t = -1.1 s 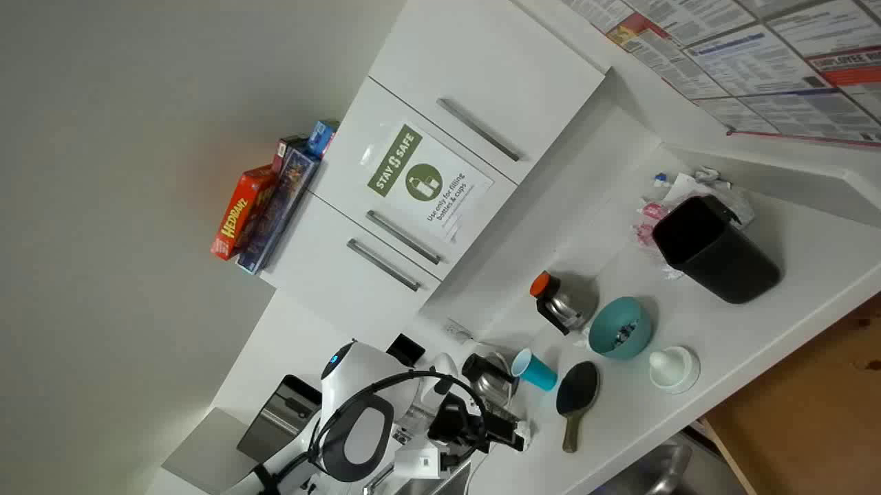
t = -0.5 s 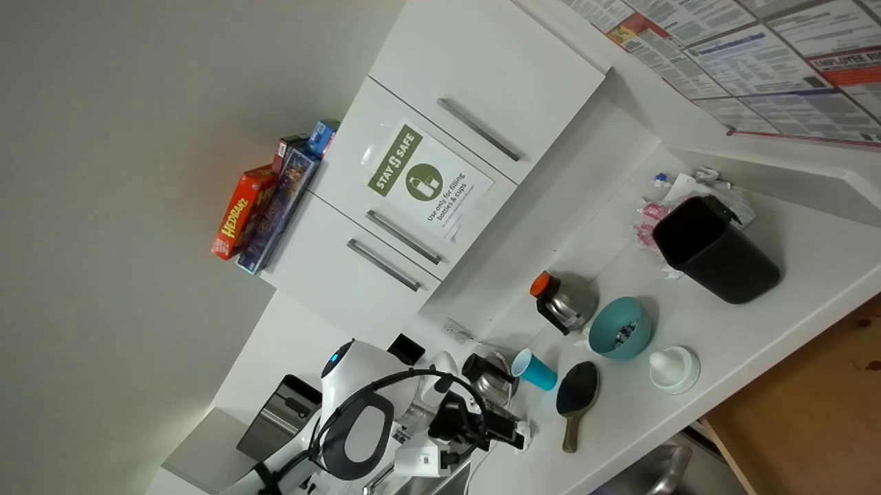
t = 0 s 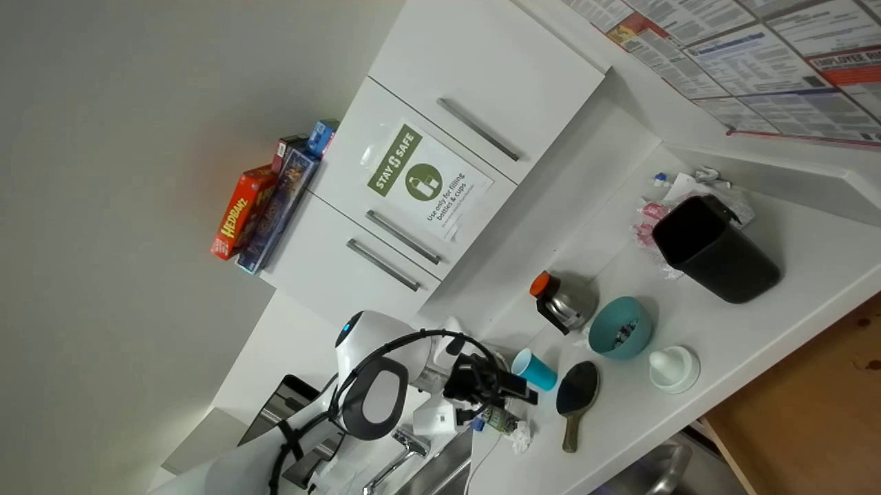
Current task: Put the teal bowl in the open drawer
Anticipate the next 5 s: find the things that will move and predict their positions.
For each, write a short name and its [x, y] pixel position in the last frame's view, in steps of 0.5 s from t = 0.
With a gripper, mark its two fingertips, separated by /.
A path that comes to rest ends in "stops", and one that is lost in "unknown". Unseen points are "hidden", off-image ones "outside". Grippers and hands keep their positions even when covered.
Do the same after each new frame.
gripper: [535, 398]/[505, 403] [573, 346]/[543, 352] [595, 333]/[564, 339] [593, 329]/[562, 336] [606, 310]/[577, 320] [635, 306]/[604, 315] [643, 303]/[611, 312] [650, 315]/[617, 323] [649, 321]/[631, 325] [641, 321]/[640, 321] [636, 312]/[635, 312]

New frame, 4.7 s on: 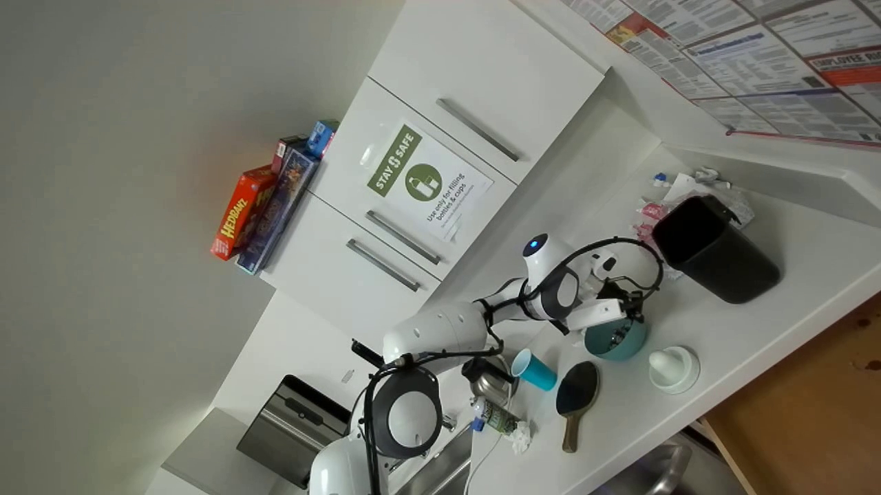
teal bowl: [615, 330] [602, 318] [593, 342] [623, 388] [660, 401] [698, 414] [737, 419] [776, 425] [807, 428] [815, 427] [832, 436]
gripper: [641, 320]/[640, 321] [630, 304]/[628, 304] [623, 322]/[622, 323] [661, 363]/[659, 364] [727, 380]/[725, 381] [736, 381]/[734, 382] [764, 382]/[761, 383] [837, 385]/[834, 387] [872, 398]/[869, 400] [871, 397]/[869, 399] outside

